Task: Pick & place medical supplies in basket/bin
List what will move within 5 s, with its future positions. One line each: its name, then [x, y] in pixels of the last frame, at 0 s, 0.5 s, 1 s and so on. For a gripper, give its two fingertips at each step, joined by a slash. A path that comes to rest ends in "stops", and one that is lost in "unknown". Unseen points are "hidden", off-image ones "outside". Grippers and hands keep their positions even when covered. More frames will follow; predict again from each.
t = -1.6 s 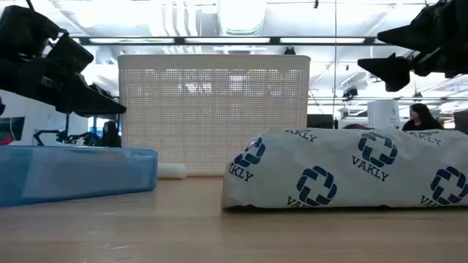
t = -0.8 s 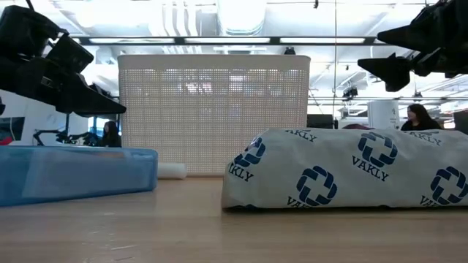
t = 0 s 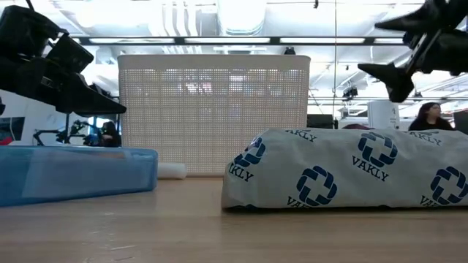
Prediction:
robot's left gripper: [122, 117]/[118, 117] [135, 84]/[135, 74] [55, 41]/[60, 27] outside outside outside outside outside outside [177, 76]/[187, 65] [193, 41]/[201, 28]
robot's right gripper: [373, 28]/[357, 66] [363, 34]/[357, 75] [355, 84]/[368, 120] [377, 113]/[405, 143] [398, 132]/[422, 162] [395, 127]/[412, 157] [395, 126]/[411, 157] [392, 131]/[412, 161] [378, 118]/[395, 148] [379, 116]/[394, 146] [421, 89]/[415, 107]

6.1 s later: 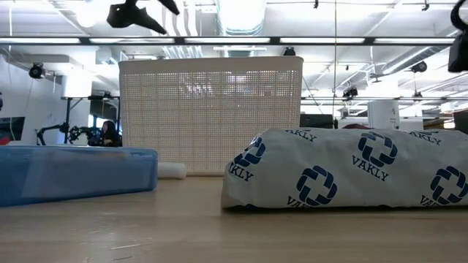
white mesh basket: [211, 116] [211, 116] [211, 116] [211, 116] [211, 116] [211, 116] [212, 116] [217, 116] [220, 116] [222, 116] [225, 116]
robot's left gripper: [166, 27]/[178, 10] [156, 33]/[168, 18] [129, 19]/[139, 1] [84, 36]/[96, 16] [54, 65]/[74, 57] [24, 99]/[47, 101] [55, 111]/[71, 113] [48, 144]/[63, 148] [40, 163]/[57, 169] [67, 166]/[75, 168] [102, 81]/[111, 79]
robot's right gripper: outside outside [342, 17]/[346, 27] [254, 40]/[258, 48] [231, 80]/[243, 90] [248, 25]/[260, 36] [269, 51]/[282, 60] [277, 51]/[290, 61] [278, 54]/[291, 63] stops

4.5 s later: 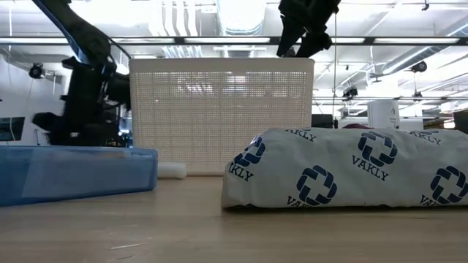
robot's left gripper: [67, 166]/[75, 168] [102, 81]/[111, 79] [198, 59]/[206, 52] [174, 31]/[185, 25] [93, 77]/[79, 71] [96, 140]/[75, 148] [90, 163]/[72, 169] [91, 138]/[92, 138] [101, 142]/[124, 135] [120, 157]/[152, 152] [106, 165]/[123, 165]
robot's right gripper: [279, 55]/[292, 65] [279, 56]/[292, 65] [293, 42]/[306, 52] [311, 57]/[323, 64] [318, 71]/[330, 77] [319, 77]/[331, 82] stops

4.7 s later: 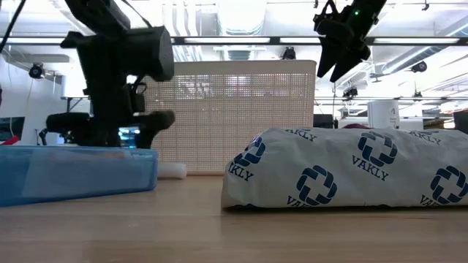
small whitish packet: hidden [110, 142] [161, 1] hidden hidden hidden hidden hidden hidden hidden hidden
slim red box: hidden hidden hidden hidden hidden hidden hidden [286, 26] [253, 57] hidden hidden
robot's left gripper: [114, 167]/[145, 165] [102, 141]/[119, 140] [163, 7]/outside [185, 45]/[196, 33] [136, 6]/outside [121, 20]/[130, 0] [114, 24]/[123, 6] [110, 33]/[116, 19] [94, 47]/[104, 34] [105, 89]/[119, 81] [139, 131]/[150, 127]
robot's right gripper: [319, 77]/[330, 82] [317, 76]/[329, 81] [317, 76]/[328, 81] [320, 76]/[330, 82] [372, 94]/[364, 109] [328, 144]/[321, 150] [316, 179]/[319, 181] outside [252, 67]/[261, 76] [282, 3]/[293, 16] [324, 18]/[335, 27]

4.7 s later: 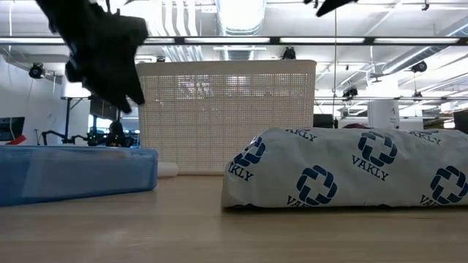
robot's left gripper: [132, 109]/[144, 102] [142, 146]/[155, 145] [146, 176]/[158, 178] [161, 103]/[162, 101] [204, 29]/[207, 28] [199, 38]/[213, 27] [131, 14]/outside [165, 29]/[165, 28] [210, 62]/[210, 62] [292, 133]/[292, 133] [267, 185]/[267, 185]
robot's right gripper: [305, 2]/[316, 15] [326, 29]/[338, 38] [328, 41]/[340, 49] [325, 33]/[338, 41] [324, 24]/[333, 37] [377, 28]/[366, 49] [387, 44]/[374, 88] outside outside outside [395, 135]/[396, 136]

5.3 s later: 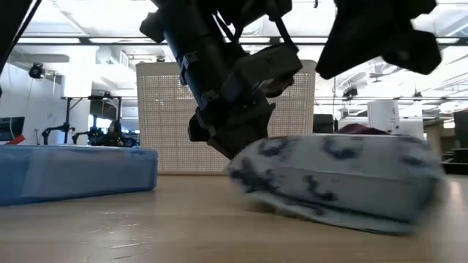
white Vakly package with blue logos: [342, 179] [366, 182] [366, 182] [303, 144] [262, 122] [258, 123] [263, 123] [321, 136] [313, 123] hidden hidden
translucent blue plastic box: [73, 174] [73, 174] [73, 174] [73, 174] [73, 174] [73, 174] [73, 174] [73, 174] [54, 173] [50, 172] [50, 172]
robot's left gripper: [269, 180]/[269, 180] [289, 107]/[289, 107] [304, 142]/[304, 142] [266, 187]/[266, 187] [254, 166]/[254, 166] [239, 136]/[239, 136] [236, 114]/[236, 114] [255, 115]/[255, 115] [206, 160]/[206, 160] [178, 41]/[178, 41] [122, 56]/[123, 51]
robot's right gripper: [324, 73]/[326, 75] [458, 44]/outside outside [374, 154]/[391, 164] [292, 89]/[311, 105] [286, 67]/[322, 101] [252, 62]/[296, 102] [278, 112]/[326, 141] [250, 138]/[273, 155] outside [240, 39]/[255, 56]

